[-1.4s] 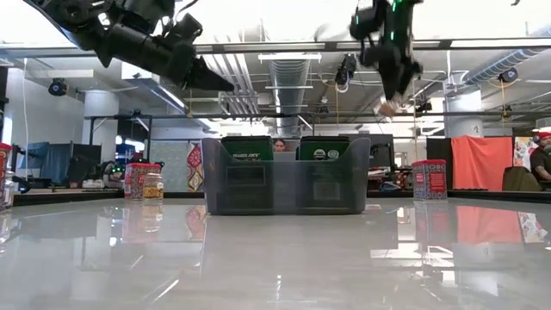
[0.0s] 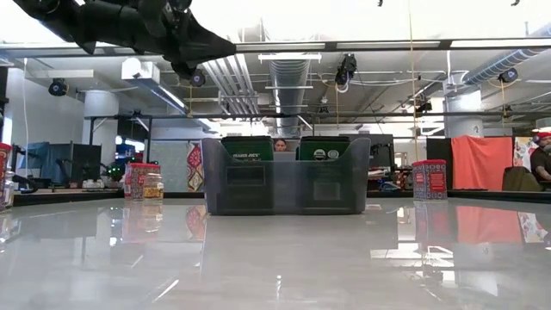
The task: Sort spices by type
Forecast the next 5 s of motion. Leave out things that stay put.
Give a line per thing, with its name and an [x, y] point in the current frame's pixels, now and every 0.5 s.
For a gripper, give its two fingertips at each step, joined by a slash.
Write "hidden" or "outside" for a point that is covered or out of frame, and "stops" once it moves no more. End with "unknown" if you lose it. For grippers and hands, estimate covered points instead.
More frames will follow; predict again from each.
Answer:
robot's left gripper: [236, 51]/[236, 51] [240, 73]/[240, 73] [240, 72]/[240, 72] [240, 73]/[240, 73] [239, 74]/[239, 74] [239, 75]/[239, 75] [239, 75]/[239, 75] [239, 75]/[239, 75] [239, 75]/[239, 75] [231, 92]/[231, 92] [168, 116]/[174, 114]
robot's right gripper: outside outside outside outside outside outside outside outside outside outside [489, 65]/[498, 71]

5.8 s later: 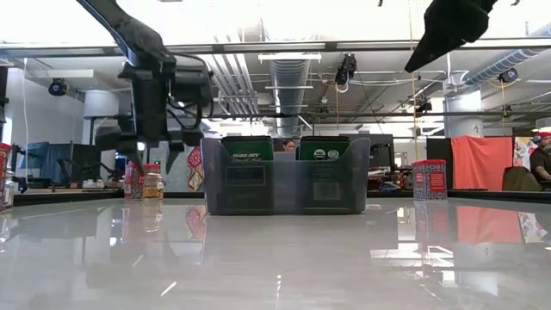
small glass jar of yellow spice: [153, 186] [151, 185] [134, 186] [123, 186] [122, 186] [122, 186] [122, 186] [122, 186] [123, 186] [131, 186] [143, 186]
robot's left gripper: [144, 174]/[166, 173] [147, 182]/[165, 177] [134, 188]/[153, 184] [118, 182]/[137, 177] [117, 168]/[139, 171] [133, 148]/[138, 155] [112, 161]/[113, 165] [114, 164]/[113, 167] [112, 178]/[106, 181] [130, 182]/[126, 186] [144, 183]/[139, 186]
robot's right gripper: [408, 70]/[413, 60] [409, 76]/[415, 64] [405, 85]/[410, 71] [403, 86]/[408, 72] [409, 97]/[413, 80] [413, 103]/[415, 88] [422, 111]/[422, 98] [429, 113]/[430, 105] stops

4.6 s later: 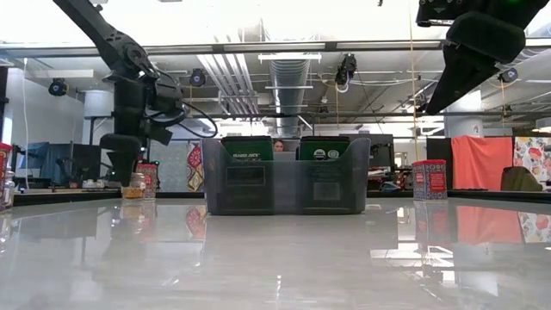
small glass jar of yellow spice: [133, 186] [146, 186] [156, 186] [156, 186] [156, 186] [156, 186] [156, 186] [156, 186] [156, 186] [187, 169] [247, 134]
robot's left gripper: [130, 183]/[126, 186] [150, 183]/[144, 185] [178, 165]/[174, 167] [118, 150]/[132, 154] [115, 173]/[118, 174] [141, 175]/[141, 175] [144, 164]/[158, 165] [146, 175]/[167, 178] [150, 183]/[166, 184] [180, 159]/[191, 159] [257, 139]/[265, 138]
robot's right gripper: [430, 113]/[433, 109] [430, 113]/[433, 109] [429, 114]/[431, 108] [428, 116]/[427, 108] [435, 116]/[432, 107] [434, 115]/[431, 106] [434, 114]/[430, 105] [435, 114]/[430, 105] [435, 114]/[430, 106] [439, 105]/[434, 97] [439, 82]/[437, 81]

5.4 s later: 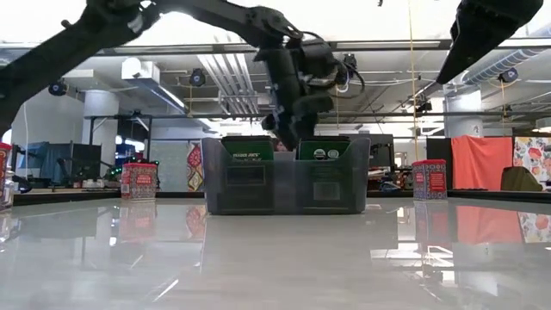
robot's left gripper: [298, 157]/[306, 156] [317, 172]/[328, 170] [324, 170]/[338, 168] [312, 146]/[327, 144] [275, 112]/[286, 107] [233, 117]/[241, 109] [207, 135]/[211, 130] stops
robot's right gripper: [441, 83]/[440, 82] [441, 83]/[439, 82] [432, 81]/[426, 80] [415, 88]/[406, 83] [354, 111]/[346, 109] [323, 150]/[338, 149] [321, 170]/[346, 169] [324, 185]/[348, 185] [326, 188]/[345, 188] [320, 180]/[342, 181] [329, 180]/[346, 180]

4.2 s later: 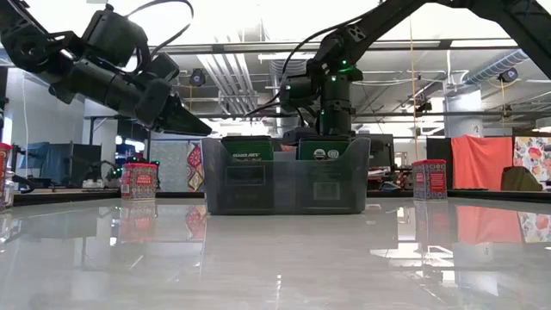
robot's left gripper: [209, 133]/[211, 132] [208, 134]/[211, 133] [208, 135]/[210, 134] [207, 136]/[209, 135] [213, 120]/[217, 117] [215, 114]/[219, 109] [217, 108]/[221, 103] stops
robot's right gripper: [326, 187]/[345, 188] [327, 180]/[348, 180] [330, 180]/[345, 180] [329, 145]/[344, 148] [403, 20]/[423, 33] outside outside stops

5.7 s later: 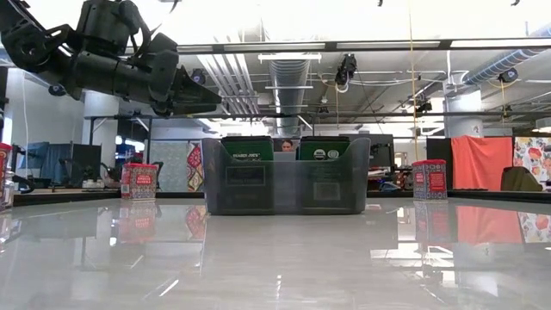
robot's left gripper: [217, 107]/[221, 101] [217, 107]/[221, 101] [217, 107]/[221, 101] [217, 107]/[221, 101] [220, 98]/[223, 90] [204, 84]/[202, 71] [144, 98]/[140, 78] [84, 125]/[83, 111] [56, 148]/[58, 151] [14, 156]/[13, 156] outside
robot's right gripper: outside outside outside outside outside outside/[520, 2] [393, 39]/[397, 53] [382, 38]/[386, 47] [400, 68]/[401, 70] [421, 73]/[417, 73] [421, 67]/[418, 68]

